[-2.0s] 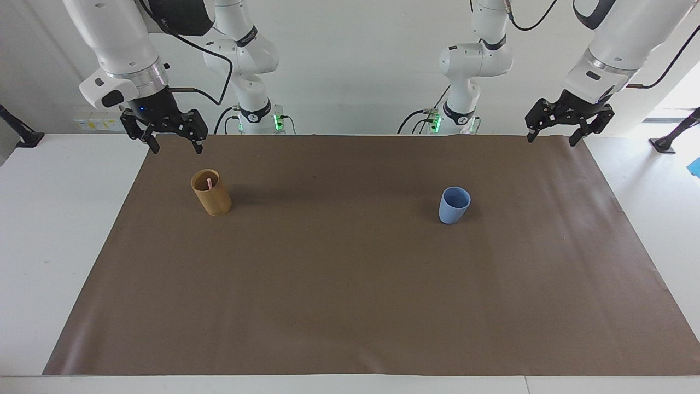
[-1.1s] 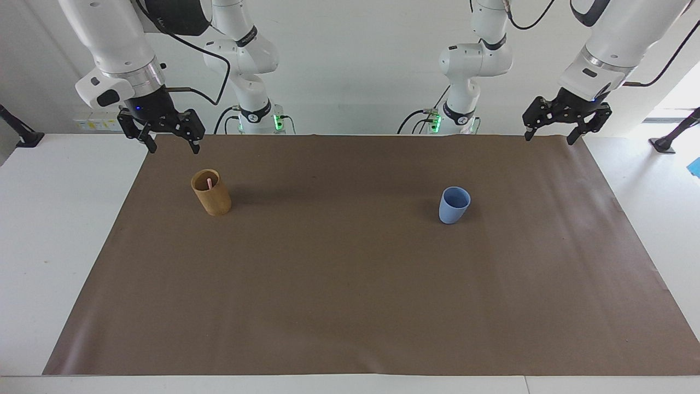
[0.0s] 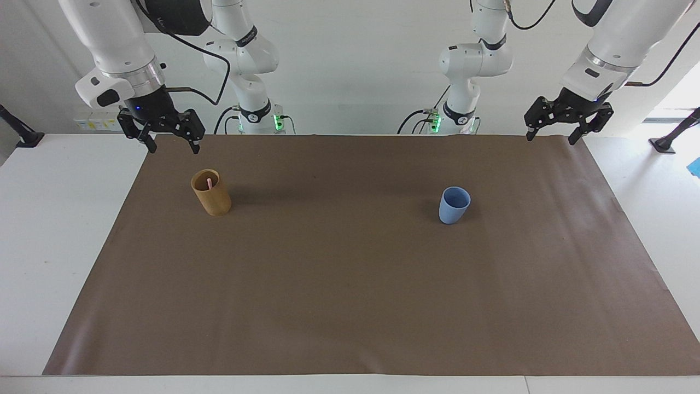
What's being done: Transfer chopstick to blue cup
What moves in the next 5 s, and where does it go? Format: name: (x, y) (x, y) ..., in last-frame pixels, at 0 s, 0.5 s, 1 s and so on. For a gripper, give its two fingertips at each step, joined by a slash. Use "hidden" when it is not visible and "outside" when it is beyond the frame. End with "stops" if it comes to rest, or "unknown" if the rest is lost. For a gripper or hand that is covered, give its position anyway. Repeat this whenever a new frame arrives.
blue cup: (454, 205) (454, 205) (454, 205) (454, 205) (454, 205) (454, 205) (453, 201) (418, 196) (375, 195) (365, 197) (360, 201)
robot's left gripper: (532, 138)/(571, 141) (532, 138)/(572, 141) (527, 144)/(565, 147) (488, 183)/(520, 184) (454, 196)/(483, 196) (455, 199)/(474, 199) (466, 203)/(467, 203) (427, 190)/(428, 190) (380, 195)/(382, 195) (375, 194)/(377, 194) (372, 200)/(373, 200)
robot's right gripper: (155, 150)/(195, 151) (155, 150)/(195, 151) (155, 150)/(195, 151) (155, 150)/(195, 151) (155, 150)/(195, 151) (155, 150)/(195, 151) (156, 150)/(196, 150) (154, 152)/(195, 153) (157, 158)/(197, 160) (170, 167)/(206, 171) (185, 180)/(219, 179)

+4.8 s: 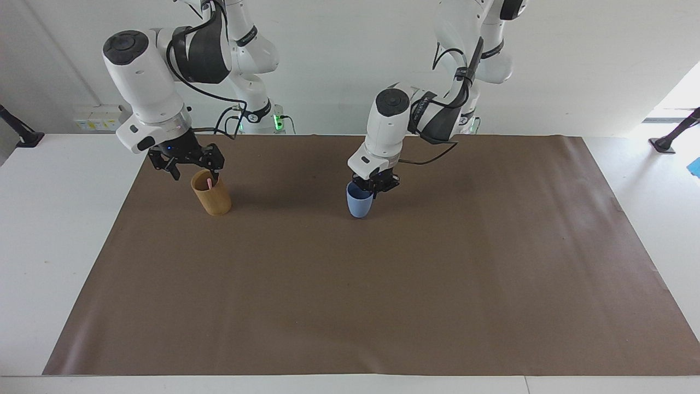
pink chopstick: (213, 194) (213, 194) (213, 194) (209, 192) (198, 174) (244, 168) (297, 166) (335, 172) (349, 180) (352, 183) (352, 190)
robot's left gripper: (371, 198)/(373, 198) (371, 203)/(373, 203) (371, 206)/(393, 206) (420, 207)/(452, 206) (493, 199)/(528, 201) (528, 188)/(564, 192) (544, 156)/(584, 160) (543, 142)/(585, 148) stops
robot's right gripper: (179, 177)/(215, 177) (196, 183)/(220, 181) (200, 185)/(212, 184) (197, 178)/(200, 178) (183, 158)/(186, 158) (217, 150)/(220, 150) (283, 149)/(286, 150) (321, 155)/(323, 156) (333, 165)/(336, 166) (338, 170)/(341, 170) (333, 167)/(342, 170)

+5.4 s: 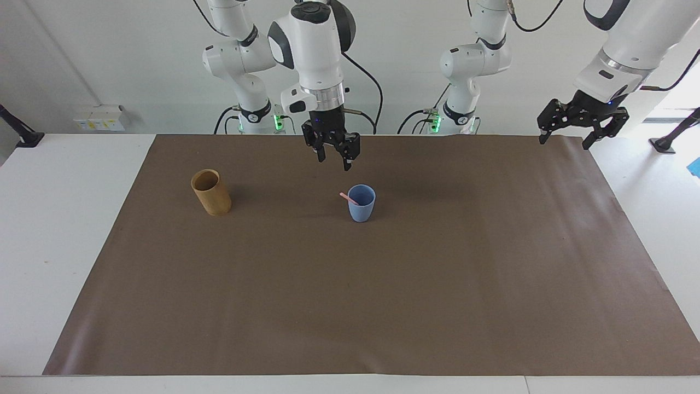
robot's right gripper: (323, 161)/(346, 168) (267, 144)/(299, 154) (223, 137)/(261, 140) (198, 135)/(238, 133) (190, 131)/(231, 129) (186, 132)/(227, 131) (186, 132)/(226, 131) (186, 132)/(226, 131) (186, 132)/(226, 131) (185, 132)/(226, 131) (181, 137)/(222, 136)

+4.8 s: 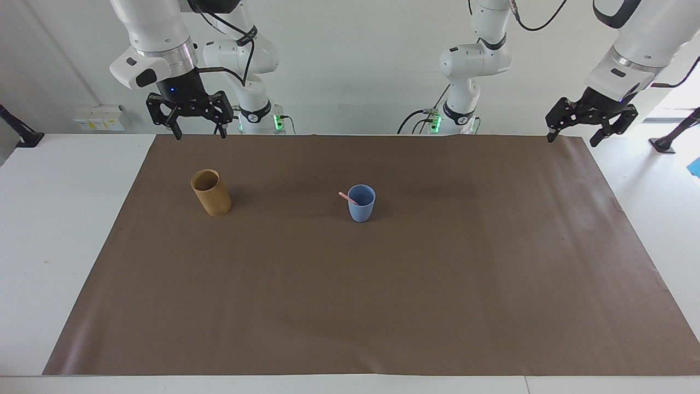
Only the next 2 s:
robot's right gripper: (181, 136)/(223, 135) (179, 139)/(221, 138) (179, 140)/(221, 139) (163, 137)/(204, 137) (166, 135)/(207, 135)

